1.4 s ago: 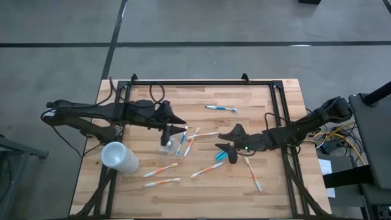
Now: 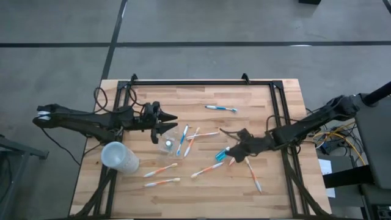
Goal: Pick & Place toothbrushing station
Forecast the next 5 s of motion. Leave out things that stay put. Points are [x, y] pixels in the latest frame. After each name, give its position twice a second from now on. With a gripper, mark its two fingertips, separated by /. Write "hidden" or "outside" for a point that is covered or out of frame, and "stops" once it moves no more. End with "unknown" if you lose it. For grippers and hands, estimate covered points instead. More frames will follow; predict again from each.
robot's right gripper: [225, 153]/[229, 151] [218, 153]/[223, 154] [207, 156]/[211, 155] [210, 168]/[214, 162] [226, 159]/[226, 150] [229, 157]/[229, 149] [227, 152]/[227, 144] [220, 150]/[221, 142] [219, 147]/[221, 140] [215, 148]/[219, 141] [220, 160]/[225, 154]

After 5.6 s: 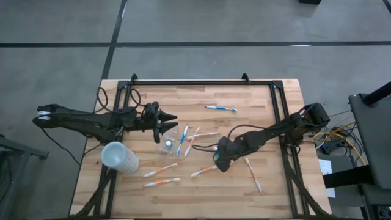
small blue mouthwash bottle: [217, 154] [217, 154] [216, 154] [216, 154] [216, 151] [212, 143] [208, 144] [203, 145] [198, 145] stops
robot's left gripper: [177, 117]/[178, 123] [177, 117]/[178, 123] [177, 117]/[178, 123] [177, 117]/[178, 123] [177, 117]/[178, 123] [177, 117]/[178, 122] [178, 125]/[177, 130] [180, 125]/[180, 130] [192, 135]/[192, 140] [194, 138]/[194, 143] [192, 139]/[192, 143]
robot's right gripper: [220, 162]/[225, 156] [220, 162]/[225, 156] [221, 163]/[226, 157] [224, 160]/[226, 158] [222, 157]/[224, 154] [215, 150]/[217, 147] [211, 149]/[212, 145] [206, 152]/[207, 148] [202, 151]/[202, 147] stops

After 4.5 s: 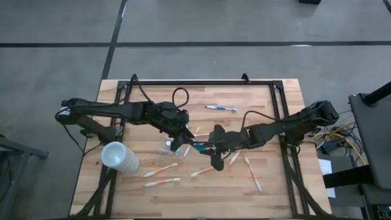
small blue mouthwash bottle: [197, 145] [196, 144] [196, 144] [196, 144] [196, 144] [196, 144] [196, 144] [193, 145] [180, 139] [167, 134] hidden
robot's left gripper: [194, 138]/[194, 143] [192, 139]/[192, 143] [192, 138]/[193, 143] [194, 137]/[194, 141] [194, 137]/[194, 141] [193, 138]/[193, 141] [193, 138]/[193, 142] [192, 138]/[192, 142] [179, 133]/[180, 137] [162, 127]/[164, 130] [160, 129]/[162, 132]
robot's right gripper: [201, 152]/[202, 147] [201, 149]/[201, 145] [200, 149]/[201, 145] [200, 149]/[201, 145] [200, 149]/[201, 145] [200, 150]/[201, 144] [199, 152]/[201, 142] [199, 153]/[202, 141] [204, 153]/[207, 142] [207, 153]/[211, 142] [207, 151]/[211, 141]

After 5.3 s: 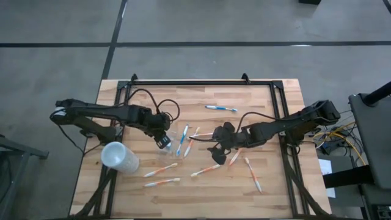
robot's left gripper: [162, 133]/[164, 136] [162, 135]/[164, 138] [161, 136]/[164, 139] [162, 135]/[164, 139] [165, 134]/[168, 137] [168, 132]/[170, 136] [174, 128]/[177, 131] [179, 116]/[180, 121] [163, 109]/[164, 114] [166, 113]/[167, 118] [161, 114]/[162, 120]
robot's right gripper: [208, 149]/[212, 138] [208, 147]/[213, 137] [208, 147]/[213, 137] [208, 147]/[213, 137] [208, 147]/[212, 137] [208, 147]/[213, 137] [209, 146]/[213, 137] [210, 146]/[215, 137] [213, 146]/[219, 137] [214, 140]/[220, 132] [226, 133]/[234, 126]

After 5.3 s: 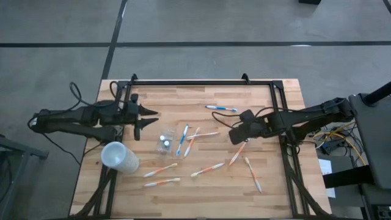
orange and white toothbrush: [239, 152] [239, 152] [239, 152] [239, 152] [239, 152] [239, 152] [239, 152] [239, 152] [238, 152] [238, 151] [225, 139]
robot's right gripper: [233, 132]/[241, 128] [232, 139]/[241, 135] [226, 144]/[234, 139] [226, 145]/[235, 142] [240, 140]/[249, 141] [247, 144]/[256, 147] [235, 145]/[243, 148] [231, 154]/[239, 157] [236, 156]/[240, 157] [237, 152]/[238, 152] [223, 143]/[224, 143]

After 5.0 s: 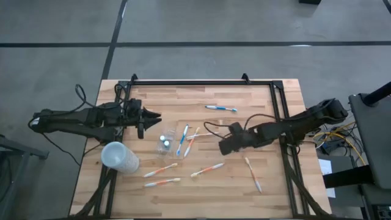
orange and white toothbrush: [225, 139] [208, 134] [206, 134] stops
robot's left gripper: [161, 115]/[161, 119] [170, 121]/[170, 125] [174, 116]/[175, 122] [182, 111]/[182, 118] [192, 112]/[193, 119] [203, 113]/[204, 120] [204, 116]/[204, 122] [204, 118]/[204, 119] stops
robot's right gripper: [223, 143]/[224, 143] [208, 141]/[208, 140] [207, 142]/[207, 141] [205, 142]/[205, 141] [205, 142]/[205, 141] [205, 142]/[205, 141] [205, 142]/[205, 141] [205, 141]/[205, 141] [205, 142]/[205, 140] [205, 144]/[206, 139] [205, 145]/[206, 137]

